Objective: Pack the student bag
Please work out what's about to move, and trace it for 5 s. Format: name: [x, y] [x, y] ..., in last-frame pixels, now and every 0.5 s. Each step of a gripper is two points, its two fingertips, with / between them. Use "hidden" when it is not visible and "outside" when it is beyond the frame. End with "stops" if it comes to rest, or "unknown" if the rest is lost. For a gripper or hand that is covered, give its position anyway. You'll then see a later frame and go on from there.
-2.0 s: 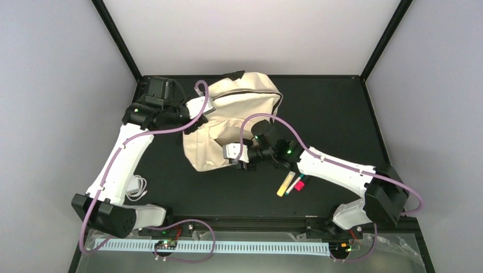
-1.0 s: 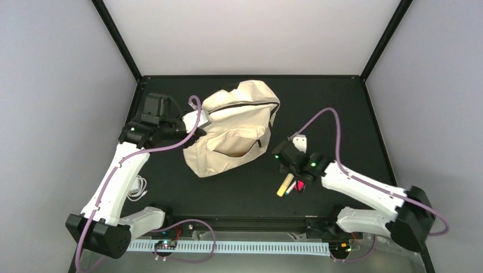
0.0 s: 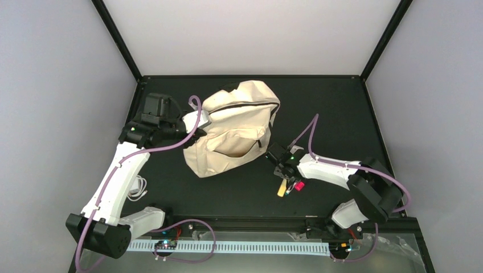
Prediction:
yellow highlighter: [284, 183] [282, 183] [282, 162] [260, 148] [235, 140] hidden hidden hidden hidden hidden hidden
black highlighter with pink cap: [304, 179] [304, 179] [304, 179] [304, 179] [304, 179] [304, 179] [304, 180] [305, 180] [308, 181] [310, 176] [277, 145]
robot's right gripper: [283, 170]/[292, 173] [284, 170]/[288, 171] [284, 155]/[288, 156] [249, 120]/[252, 119] [226, 141]/[230, 133] [235, 126]/[251, 112] [306, 159]/[320, 164] [305, 172]/[316, 178] [307, 173]/[314, 177] [314, 171]/[319, 173] [282, 128]/[286, 128]

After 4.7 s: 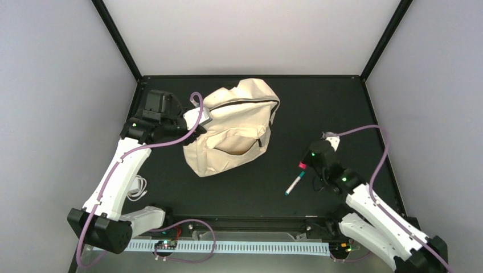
black highlighter with pink cap: [307, 158] [249, 133] [241, 146] [239, 151] stops
white marker with teal cap: [295, 183] [295, 183] [295, 183] [295, 183] [295, 183] [296, 183] [293, 171] [257, 142] [237, 140] hidden hidden
robot's right gripper: [307, 147]/[312, 149] [245, 128]/[249, 125] [229, 145]/[232, 135] [254, 124]/[269, 117] [292, 169]/[305, 174] [300, 174]/[303, 175] [300, 168]/[300, 168] [259, 121]/[259, 121] [227, 140]/[229, 133] [229, 129]/[238, 103] [246, 114]/[258, 88]

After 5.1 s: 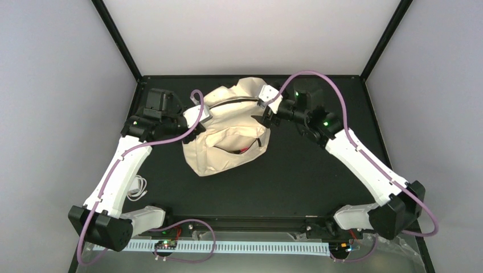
white charger with coiled cable: [135, 187] [135, 187] [135, 187] [135, 187] [135, 187] [135, 187] [135, 185] [137, 181] [138, 176] [147, 153] [167, 123]
robot's left gripper: [209, 124]/[209, 125] [207, 122]/[209, 128] [174, 106]/[190, 125] [111, 162]/[135, 164] [112, 181]/[134, 178] [118, 182]/[140, 181] [122, 180]/[142, 180] [129, 178]/[140, 178] [131, 174]/[142, 174] [137, 145]/[148, 149] [159, 115]/[170, 126]
robot's right gripper: [247, 113]/[257, 90] [249, 101]/[249, 101] [248, 97]/[248, 97] [249, 94]/[249, 94] stops

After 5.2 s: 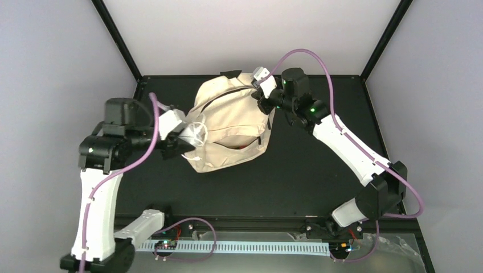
cream backpack: [228, 122] [228, 122] [227, 123] [227, 124] [228, 125] [228, 125] [228, 125] [227, 125] [223, 126] [220, 127] [218, 127]
white charger with coiled cable: [194, 135] [237, 138] [240, 140] [236, 146] [234, 151] [234, 153] [234, 154] [233, 155] [231, 156] stops
robot's left gripper: [190, 126]/[196, 140] [236, 128]/[238, 143] [241, 118]/[244, 131] [240, 131]/[240, 144] [236, 134]/[236, 159] [240, 106]/[242, 137] [244, 78]/[252, 107] [252, 91]/[252, 91] [235, 84]/[235, 84] [228, 86]/[228, 86] [227, 85]/[227, 85]
robot's right gripper: [249, 90]/[249, 90] [249, 90]/[249, 90] [249, 92]/[249, 92] [248, 93]/[248, 93] [248, 93]/[248, 93] [248, 93]/[248, 93] [247, 95]/[247, 95] [256, 97]/[262, 90] [259, 124]/[266, 119] [242, 142]/[247, 137] [242, 143]/[243, 141]

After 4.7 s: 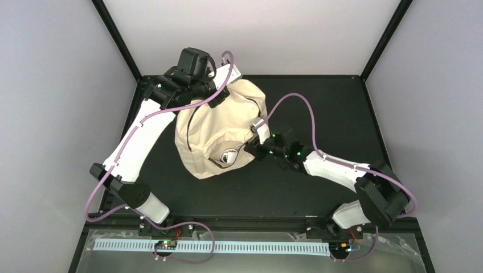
cream backpack: [219, 127] [217, 127] [201, 127] [201, 125] [202, 126] [196, 129] [193, 128] [190, 136] [188, 143] stops
white charger with coiled cable: [229, 156] [228, 155] [222, 148] [221, 146] [221, 145] [214, 146] [218, 139] [219, 142] [218, 149] stops
robot's left gripper: [228, 86]/[228, 86] [223, 84]/[223, 84] [196, 95]/[204, 105] [217, 63]/[230, 87] [225, 85]/[225, 85] [217, 79]/[218, 79] [208, 77]/[208, 77] [190, 93]/[190, 94] [191, 99]/[191, 100] [193, 100]/[193, 100] [192, 99]/[196, 101]
robot's right gripper: [241, 144]/[245, 140] [242, 139]/[242, 139] [231, 122]/[231, 122] [226, 121]/[226, 121] [226, 122]/[226, 122] [219, 128]/[219, 128] [234, 115]/[234, 115] [227, 115]/[227, 115] [221, 132]/[223, 129] [216, 129]/[218, 127] [216, 128]/[216, 128]

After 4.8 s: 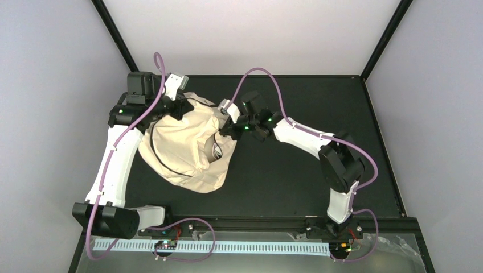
cream backpack: [187, 143] [190, 137] [192, 135] [193, 136] [185, 138] [189, 161] [190, 161] [190, 161] [192, 161] [198, 148] [206, 141]
white charger with coiled cable: [217, 150] [213, 144] hidden hidden [198, 139] hidden hidden hidden hidden hidden hidden
robot's left gripper: [193, 100]/[193, 100] [198, 87]/[211, 102] [214, 100]/[215, 102] [208, 89]/[209, 90] [170, 85]/[170, 85] [174, 133]/[174, 132] [155, 116]/[175, 120] [188, 113]/[188, 131] [197, 127]/[195, 134] [200, 113]/[200, 113] [204, 105]/[204, 106]
robot's right gripper: [216, 129]/[216, 129] [217, 128]/[217, 128] [217, 126]/[217, 126] [210, 132]/[210, 132] [201, 106]/[201, 106] [192, 125]/[192, 125] [201, 132]/[201, 132] [197, 133]/[197, 133] [198, 133]/[198, 133] [203, 125]/[203, 125] [216, 121]/[216, 121]

